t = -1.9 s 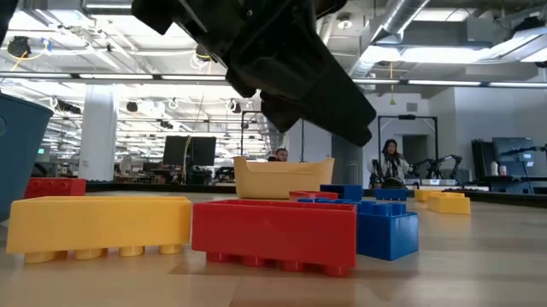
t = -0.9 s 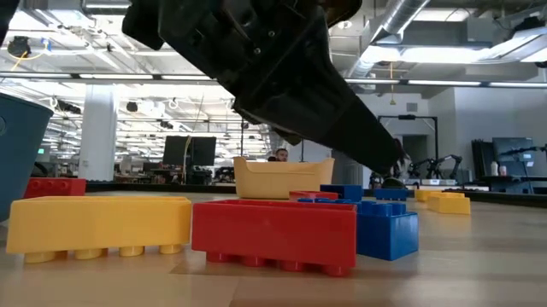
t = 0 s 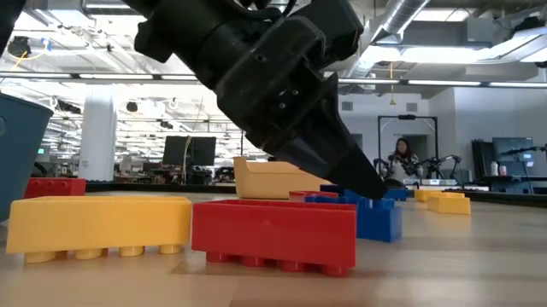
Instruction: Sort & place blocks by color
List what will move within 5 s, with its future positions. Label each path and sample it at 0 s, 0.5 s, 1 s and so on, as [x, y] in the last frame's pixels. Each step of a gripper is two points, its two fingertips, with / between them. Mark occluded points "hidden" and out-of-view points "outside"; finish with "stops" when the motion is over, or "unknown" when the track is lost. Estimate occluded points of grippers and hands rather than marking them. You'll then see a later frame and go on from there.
blue toy brick: [353, 217] [356, 217] [355, 217] [333, 186] [266, 59] hidden hidden hidden hidden hidden hidden
robot's left gripper: [366, 194]/[376, 202] [374, 163]/[382, 158] [348, 201]/[355, 207] [350, 231]/[353, 240] [241, 34]/[232, 23] outside outside outside [103, 25]/outside [144, 43]/[134, 23] outside

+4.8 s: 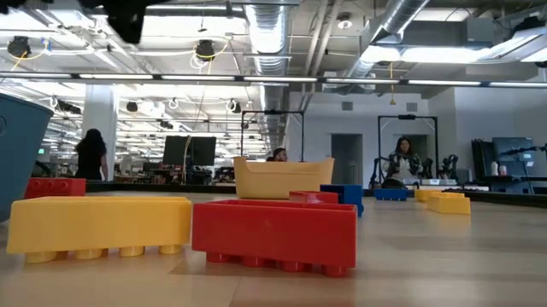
robot's left gripper: outside [220, 17]/[215, 6] [221, 49]/[215, 38] [221, 69]/[218, 59] [179, 111]/[175, 100] [142, 132]/[136, 125] [119, 134]/[116, 125] [92, 140]/[90, 132] [80, 158]/[72, 154] [71, 180]/[53, 181] [85, 163]/[68, 161]
robot's right gripper: outside [402, 22]/[380, 46] [375, 49]/[362, 69] [382, 53]/[365, 72] [383, 52]/[366, 71] [386, 56]/[368, 75] [394, 50]/[373, 71] stops

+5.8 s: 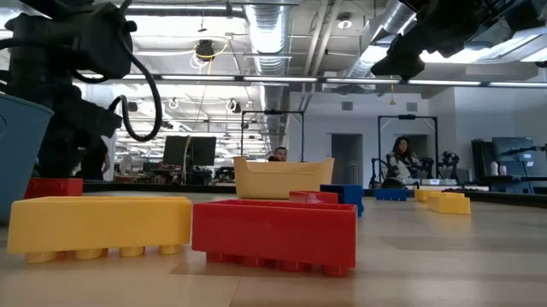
red toy brick: [52, 190] [135, 110] [218, 30] [242, 26] [262, 26] [266, 43] [279, 54] [305, 56] [330, 57] [462, 47] hidden
robot's left gripper: [45, 202]/[3, 210] [111, 151]/[105, 152] [221, 58]/[219, 53] [262, 7]/[261, 1] [276, 49]/[275, 44] [277, 73]/[277, 68] [293, 77]/[293, 72] [299, 76]/[299, 71] [295, 96]/[298, 81] [294, 98]/[298, 85] [292, 97]/[294, 86]
robot's right gripper: [392, 49]/[373, 71] [381, 57]/[368, 76] [381, 55]/[368, 74] [341, 36]/[337, 59] [298, 31]/[296, 54] [288, 31]/[284, 57] [285, 33]/[282, 59] [285, 39]/[282, 55] [315, 51]/[313, 59] [451, 47]/[439, 65] outside

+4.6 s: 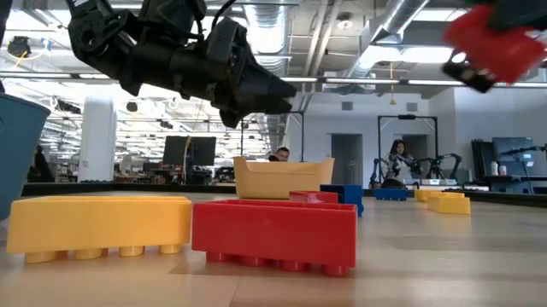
yellow toy brick: [449, 203] [449, 203] [449, 203] [449, 203] [449, 203] [449, 203] [449, 203] [450, 198] [417, 167] [338, 113] hidden
robot's left gripper: [292, 105]/[296, 93] [293, 93]/[295, 82] [298, 68]/[296, 52] [299, 51]/[296, 31] outside outside outside outside outside outside outside
robot's right gripper: [486, 29]/[470, 51] outside outside [445, 72]/[444, 92] [425, 128]/[434, 133] [439, 166]/[464, 166] [411, 175]/[440, 188] [427, 202]/[453, 208] [383, 157]/[392, 163] [331, 107]/[337, 115] [292, 107]/[300, 119]

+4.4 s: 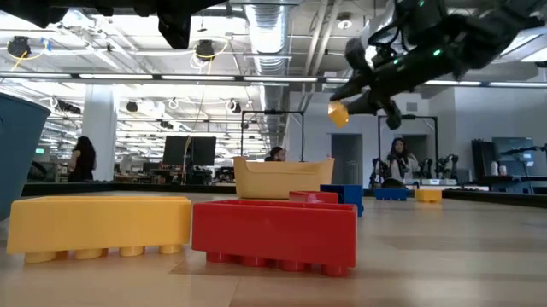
robot's left gripper: outside outside outside outside outside [235, 8]/outside [235, 16]/outside [234, 24]/[231, 8] [233, 41]/[234, 31] [243, 50]/[248, 41] [249, 37]/[252, 25]
robot's right gripper: [333, 99]/[338, 107] [298, 111]/[305, 121] [281, 78]/[291, 100] outside/[272, 21] outside/[279, 4] outside/[278, 9] [281, 8]/[282, 27] [289, 61]/[293, 74] [311, 105]/[314, 115] [312, 108]/[315, 117] [319, 76]/[318, 90]

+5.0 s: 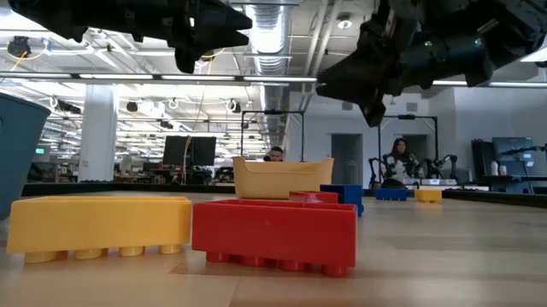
robot's left gripper: [249, 37]/[252, 25] [243, 31]/[244, 14] [236, 26]/[235, 7] [236, 32]/[236, 15] [236, 35]/[236, 18] stops
robot's right gripper: [319, 76]/[318, 90] [325, 61]/[324, 76] [334, 41]/[331, 59] [329, 56]/[328, 70] [330, 92]/[333, 103] [335, 116]/[339, 124] [348, 130]/[354, 134] [370, 125]/[375, 127] [388, 154]/[405, 154] [374, 156]/[389, 154] [384, 188]/[396, 184]

